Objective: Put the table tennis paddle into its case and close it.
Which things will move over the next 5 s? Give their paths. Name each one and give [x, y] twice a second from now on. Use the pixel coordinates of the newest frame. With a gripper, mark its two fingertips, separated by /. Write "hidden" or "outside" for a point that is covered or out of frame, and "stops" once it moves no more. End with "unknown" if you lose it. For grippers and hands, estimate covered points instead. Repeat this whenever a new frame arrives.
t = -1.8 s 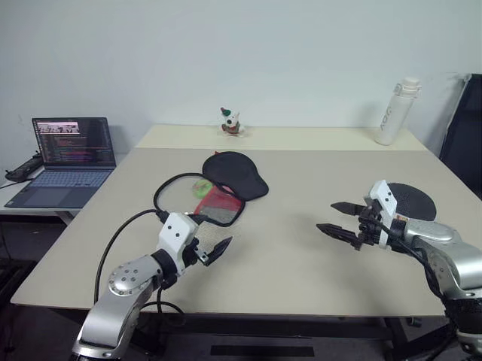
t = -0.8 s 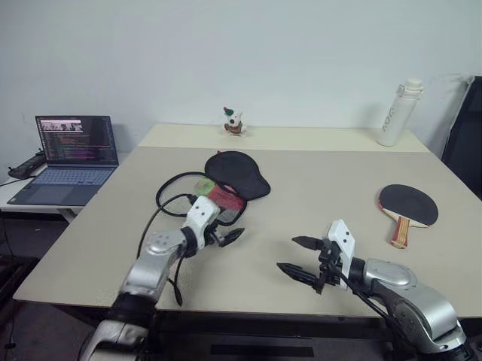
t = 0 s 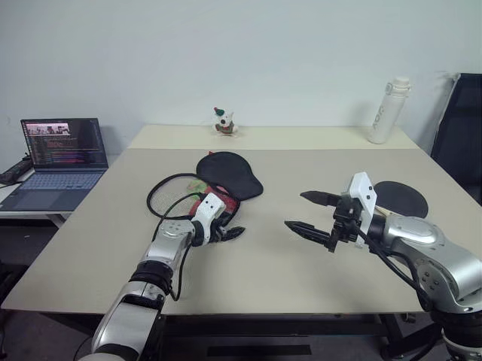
black and red paddle case: [207, 188] [216, 192] [243, 203] [265, 213] [264, 213] [264, 213] [259, 211] [264, 208] [284, 206] [290, 208] [291, 209]
green zipper charm: [197, 189] [202, 189] [220, 189] [235, 188] [235, 188] [234, 188] [232, 188] [235, 188] [249, 187] [255, 187] [256, 187]
left gripper: [230, 214]/[246, 229] [231, 223]/[237, 229] [239, 239]/[241, 243] [245, 244]/[246, 255] [227, 227]/[231, 243] [215, 221]/[222, 236] [217, 221]/[223, 236] [223, 220]/[229, 235] [231, 218]/[237, 235] [234, 220]/[240, 236] [238, 215]/[244, 232]
right gripper: [284, 222]/[300, 195] [292, 247]/[305, 217] [301, 260]/[313, 230] [303, 253]/[318, 226] [295, 230]/[305, 218] [295, 221]/[299, 218] [294, 218]/[297, 215] [300, 213]/[303, 211] [321, 214]/[323, 212] [326, 214]/[330, 212] [355, 210]/[363, 196]

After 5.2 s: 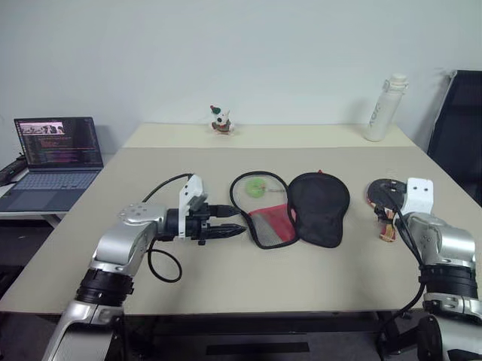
table tennis paddle: [394, 205] [388, 201] [381, 199] [379, 180] [320, 187] [317, 195] [314, 196] [314, 198] stops
left gripper: [241, 211]/[247, 229] [253, 203]/[257, 220] [251, 205]/[255, 223] [249, 208]/[253, 226] [245, 211]/[250, 228] [243, 212]/[247, 230] stops
right gripper: [374, 207]/[384, 187] [364, 214]/[385, 203] [373, 211]/[380, 207] [371, 196]/[379, 193] [322, 207]/[330, 203] [317, 213]/[324, 209] [310, 215]/[317, 212] [310, 217]/[319, 214] [310, 218]/[319, 215] [309, 220]/[319, 217] [295, 215]/[305, 206]

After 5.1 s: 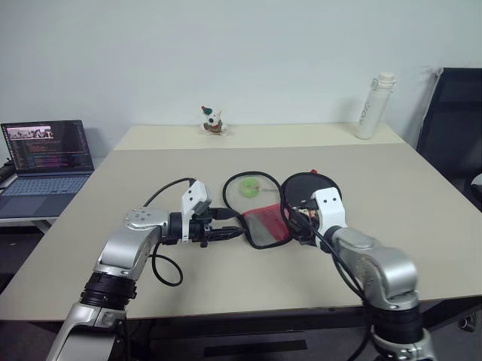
black and red paddle case: [282, 209] [284, 209] [290, 208] [308, 202] [312, 206] [312, 206] [306, 206] [291, 207] [267, 222] [263, 245] [270, 254]
table tennis paddle: [313, 201] [315, 201] [317, 201] [319, 201] [314, 200] [313, 200] [307, 200] [292, 201] [267, 215] [263, 234] [270, 242]
green zipper charm: [249, 187] [251, 187] [253, 187] hidden hidden [251, 185] [246, 188] [238, 189] [228, 192] [225, 201] [229, 205]
left gripper: [240, 214]/[246, 231] [227, 214]/[232, 222] [246, 210]/[247, 212] [293, 185]/[294, 188] [299, 185]/[301, 188] [253, 204]/[254, 207] [235, 208]/[236, 211] [229, 216]/[230, 218] [228, 231]/[229, 233] [230, 240]/[231, 243] [232, 241]/[233, 244]
right gripper: [292, 214]/[303, 204] [305, 210]/[328, 191] [310, 225]/[328, 198] [331, 224]/[351, 200] [340, 211]/[365, 197] [324, 211]/[343, 207] [313, 216]/[320, 213] [294, 219]/[296, 216] [272, 234]/[274, 231] [273, 257]/[274, 253] [283, 270]/[291, 264]

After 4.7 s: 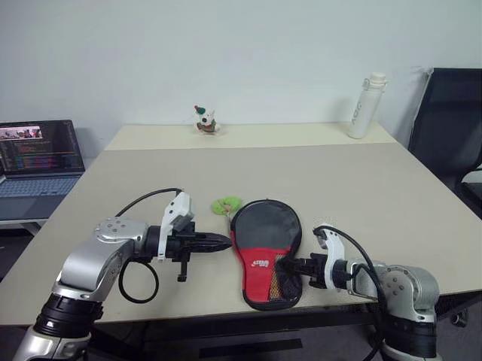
black and red paddle case: [267, 253] [271, 254] [271, 255] [271, 255] [271, 255] [271, 255] [271, 256] [273, 257] stops
table tennis paddle: [267, 241] [272, 243] [272, 244] [272, 244] [271, 244] [271, 244] [271, 245] [273, 246] stops
green zipper charm: [227, 205] [231, 205] [231, 205] [232, 205] [232, 205] [233, 205] [235, 205] [250, 200] [273, 191] hidden [326, 215]
left gripper: [231, 241]/[232, 244] [233, 241]/[234, 244] [229, 240]/[231, 247] [214, 215]/[227, 228] [206, 194]/[224, 207] [217, 200]/[228, 209] [228, 207]/[232, 211] [247, 204]/[248, 207] [270, 194]/[272, 197] [303, 198]/[305, 201] [321, 210]/[323, 213]
right gripper: [278, 265]/[279, 262] [287, 274]/[299, 265] [280, 253]/[297, 237] [261, 241]/[279, 223] [251, 246]/[269, 228] [249, 247]/[266, 230] [247, 247]/[263, 231] [248, 256]/[265, 239] [250, 266]/[267, 248] [250, 276]/[267, 256] [249, 280]/[266, 259]

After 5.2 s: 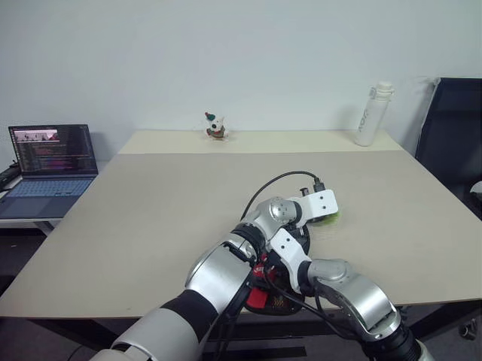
green zipper charm: [326, 215] [310, 219] hidden [314, 219] [313, 219] [323, 217] [332, 245] [333, 266] [326, 301] [315, 343] [306, 345]
left gripper: [324, 216]/[326, 218] [296, 199]/[304, 206] [279, 218]/[280, 221] [275, 232]/[276, 235] [278, 235]/[279, 238] [283, 238]/[284, 241] [286, 238]/[287, 241] [288, 240]/[288, 243] stops
right gripper: [249, 280]/[266, 259] [246, 273]/[264, 252] [277, 254]/[291, 227] [316, 230]/[328, 214] [312, 227]/[319, 218] [322, 223]/[325, 220] [335, 250]/[337, 247] [337, 272]/[339, 269] [327, 312]/[330, 308] [322, 345]/[323, 336] [322, 338]/[318, 308]

